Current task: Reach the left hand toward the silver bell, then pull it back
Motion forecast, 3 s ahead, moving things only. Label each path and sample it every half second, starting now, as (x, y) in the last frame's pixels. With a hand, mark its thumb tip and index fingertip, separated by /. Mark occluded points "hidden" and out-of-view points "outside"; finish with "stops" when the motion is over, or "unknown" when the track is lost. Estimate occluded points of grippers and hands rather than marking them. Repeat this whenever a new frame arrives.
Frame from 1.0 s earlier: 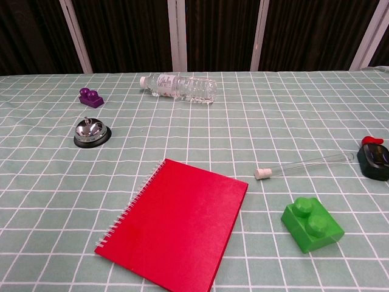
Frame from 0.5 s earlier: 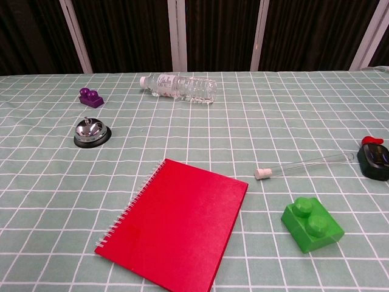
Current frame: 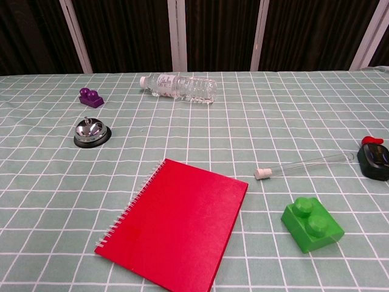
left robot hand with orange fingertips: outside (0, 140)/(26, 88) (43, 162)/(77, 109) (59, 130)/(87, 112) (64, 132)/(90, 108) (53, 101)/(73, 73) (0, 106)/(2, 73)

